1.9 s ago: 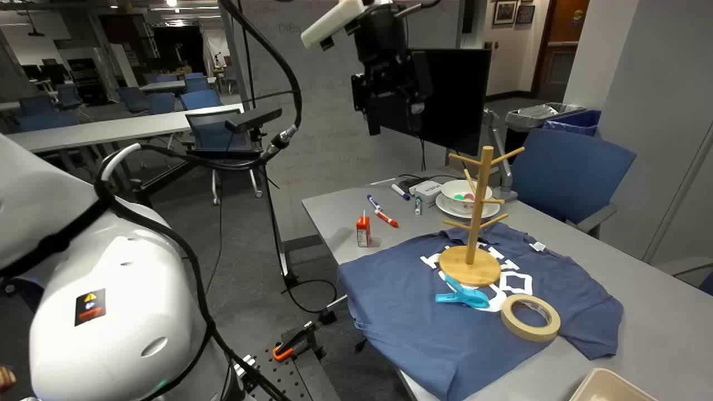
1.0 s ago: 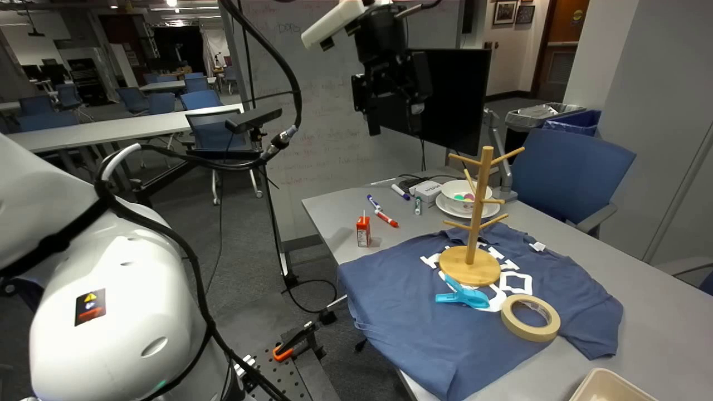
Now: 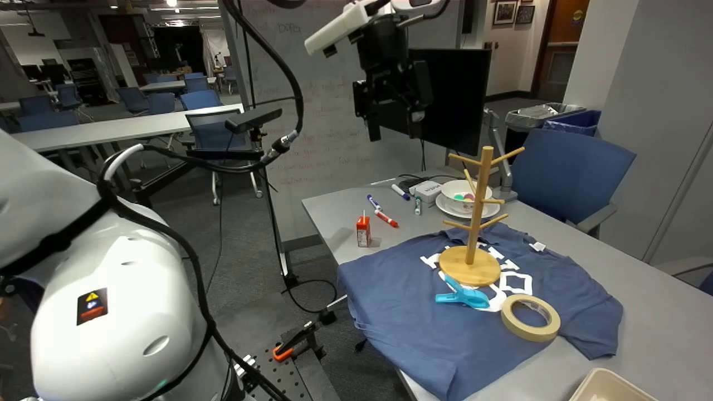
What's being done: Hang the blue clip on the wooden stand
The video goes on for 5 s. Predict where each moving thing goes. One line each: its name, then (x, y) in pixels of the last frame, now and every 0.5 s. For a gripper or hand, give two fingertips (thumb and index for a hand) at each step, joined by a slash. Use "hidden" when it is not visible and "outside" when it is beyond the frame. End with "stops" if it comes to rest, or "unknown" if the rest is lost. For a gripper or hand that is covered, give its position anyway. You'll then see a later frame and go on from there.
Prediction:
human hand: outside outside outside outside (18, 320)/(26, 344) (21, 356)/(27, 370) (23, 353)/(28, 368) (24, 338)/(29, 358) (27, 337)/(31, 357) (28, 356)/(33, 371) (29, 373)/(35, 383)
gripper: (417, 136)/(380, 140) (405, 178)/(374, 172) (404, 211)/(382, 198) (408, 220)/(390, 207) (409, 231)/(394, 216) (428, 260)/(422, 240) (434, 269)/(437, 248) (433, 274)/(438, 255) (438, 285)/(443, 265) (448, 297)/(455, 275) (447, 303)/(454, 287)

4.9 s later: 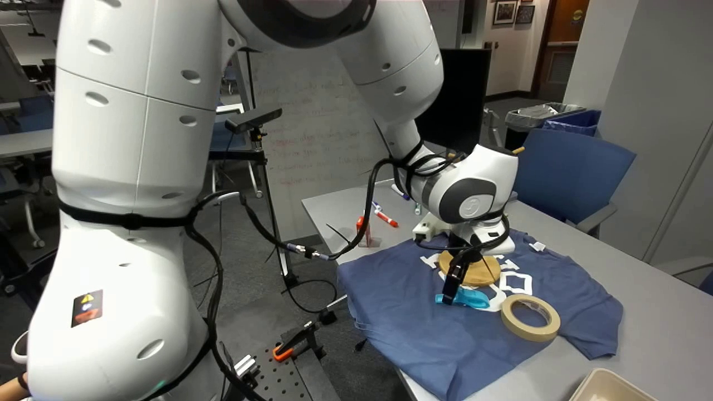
blue plastic clip: (465, 296) (465, 304) (467, 305) (483, 297) (502, 256) (499, 227) (517, 233) (525, 221) (528, 205) (522, 204) (515, 206)
human hand: (29, 373)/(35, 383) (27, 368)/(33, 380) (9, 314)/(11, 336) outside outside (10, 299)/(17, 305) (12, 297)/(22, 303) outside outside outside outside
gripper: (447, 303)/(455, 285) (449, 301)/(452, 295) (451, 301)/(453, 295) (463, 297)/(465, 291) (480, 260)/(482, 256) (482, 230)/(483, 225) (498, 239)/(499, 232) (509, 235)/(507, 229) (514, 214)/(508, 209) (509, 213)/(502, 208) (505, 217)/(499, 213)

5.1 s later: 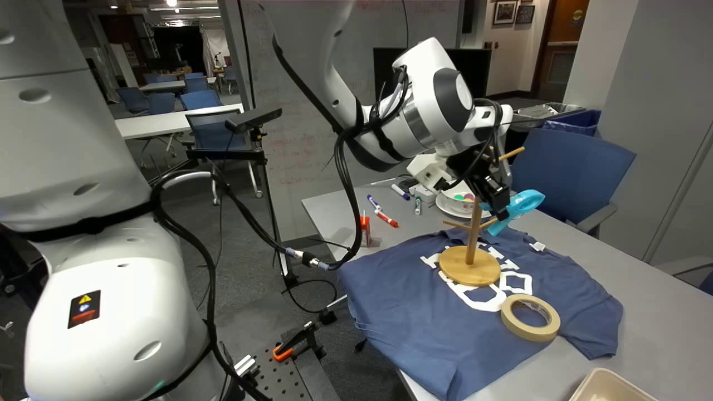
blue plastic clip: (514, 207) (500, 202) (497, 205) (494, 209) (492, 213) (494, 208) (496, 210) (499, 214) (507, 227) (524, 213) (517, 207)
gripper: (504, 217)/(497, 213) (490, 211)/(483, 207) (487, 210)/(481, 206) (484, 218)/(477, 214) (481, 223)/(475, 218) (483, 218)/(477, 213) (487, 213)/(481, 209) (488, 222)/(482, 218) (496, 236)/(489, 233) (515, 222)/(508, 220) (513, 213)/(506, 211)

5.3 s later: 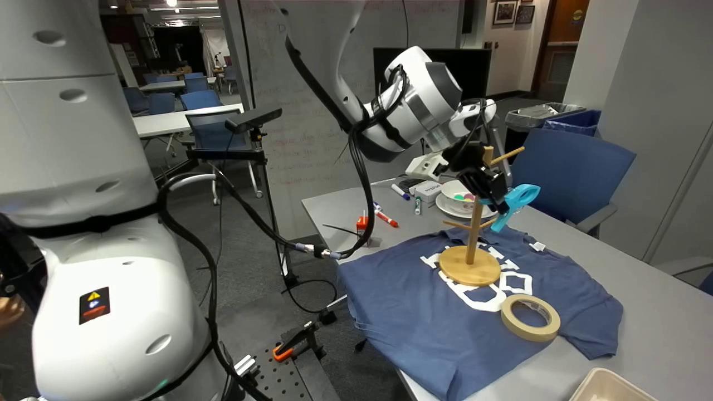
blue plastic clip: (513, 203) (507, 206) (503, 207) (500, 207) (497, 207) (491, 210) (490, 210) (494, 208) stops
gripper: (505, 210)/(498, 208) (500, 214)/(493, 212) (496, 214)/(489, 212) (490, 216)/(483, 213) (489, 214)/(483, 212) (481, 218)/(475, 215) (479, 219)/(473, 217) (482, 219)/(476, 216) (490, 212)/(483, 210) stops

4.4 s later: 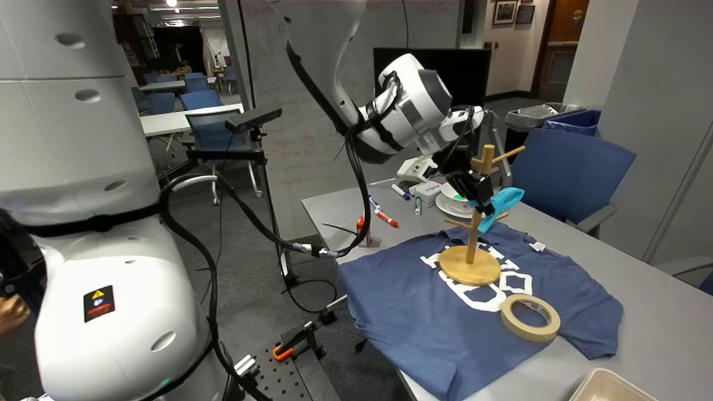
blue plastic clip: (499, 205) (498, 209) (497, 209) (494, 214) (492, 221) stops
gripper: (491, 212)/(484, 210) (489, 217)/(483, 215) (488, 216)/(481, 214) (487, 216)/(480, 214) (487, 221)/(469, 215) (482, 223)/(461, 214) (482, 209)/(460, 201) (483, 187)/(460, 179) (472, 166)/(451, 159) (452, 161)/(434, 150) (453, 163)/(435, 152)

